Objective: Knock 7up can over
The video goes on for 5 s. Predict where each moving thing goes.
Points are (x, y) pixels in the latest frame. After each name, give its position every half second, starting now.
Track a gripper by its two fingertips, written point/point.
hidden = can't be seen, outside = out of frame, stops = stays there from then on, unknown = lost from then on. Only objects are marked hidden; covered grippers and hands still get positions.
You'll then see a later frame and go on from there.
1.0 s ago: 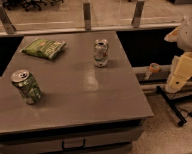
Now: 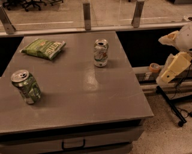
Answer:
white and silver 7up can: (101, 53) (101, 53) (101, 53) (101, 53) (101, 53) (101, 53) (99, 53) (97, 53) (92, 48) (89, 48) (89, 51)
robot gripper: (159, 82)/(160, 40) (140, 74)/(144, 38) (119, 66)/(126, 33) (116, 66)/(125, 33) (110, 67)/(121, 36) (103, 66)/(115, 40) (98, 63)/(107, 43) (92, 59)/(99, 46) (87, 54)/(93, 42) (87, 57)/(88, 44) (89, 60)/(87, 47)

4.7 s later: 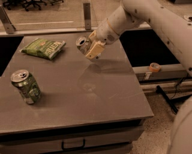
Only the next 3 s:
white and silver 7up can: (88, 49) (90, 52) (91, 55) (91, 60) (90, 67) (88, 68) (86, 70)
robot gripper: (87, 58)/(86, 44) (90, 62)/(88, 48) (92, 66)/(90, 52) (93, 71)/(90, 57) (92, 76)/(88, 62) (93, 80)/(87, 58) (95, 84)/(85, 54)

